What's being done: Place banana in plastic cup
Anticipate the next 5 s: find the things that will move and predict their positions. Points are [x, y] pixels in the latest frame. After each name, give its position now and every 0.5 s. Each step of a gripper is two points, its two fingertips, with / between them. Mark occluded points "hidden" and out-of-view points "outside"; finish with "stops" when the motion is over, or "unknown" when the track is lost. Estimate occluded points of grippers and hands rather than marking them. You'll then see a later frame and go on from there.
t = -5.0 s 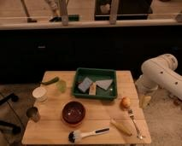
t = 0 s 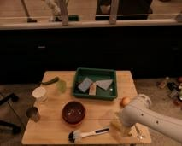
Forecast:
yellow banana: [121, 128] [121, 127] [121, 127] [121, 127] [121, 126] [120, 126] [120, 125] [120, 125] stops
robot's right gripper: [121, 134]/[114, 114] [120, 135]/[113, 114] [118, 131]/[114, 117] [122, 134]/[118, 113] [122, 137]/[118, 115] [121, 133]/[118, 118] [120, 128]/[119, 123] [121, 127]/[121, 125] [119, 126]/[119, 124] [119, 125]/[118, 123] [117, 124]/[117, 121]

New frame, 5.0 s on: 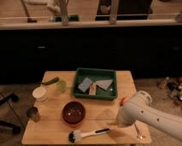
yellow banana: [119, 124] [115, 121] [110, 118] [106, 115] [102, 112] [97, 109] [93, 106] [89, 103] [84, 100] [80, 97] [76, 93]
robot's right gripper: [117, 124]/[117, 121] [110, 121]/[109, 118] [105, 117]/[105, 115] [102, 114]/[102, 112] [96, 110]/[95, 108] [90, 108]/[90, 106] [87, 105]/[86, 104] [84, 101]/[83, 100] [82, 98]/[81, 97] [79, 95]/[79, 94] [78, 93]/[77, 92]

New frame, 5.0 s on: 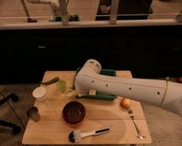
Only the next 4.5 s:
yellow banana: [76, 93] [74, 92] [73, 91] [72, 89] [71, 88] [70, 86] [68, 85] [67, 84] [66, 82] [65, 81]
robot's right gripper: [78, 93]/[77, 92] [76, 90]/[75, 89] [74, 87]/[74, 86] [72, 84]/[71, 83] [71, 82]/[70, 80] [69, 79]/[68, 78] [68, 77]/[67, 76] [67, 79]/[65, 75] [67, 78]/[65, 76] [67, 82]/[63, 76]

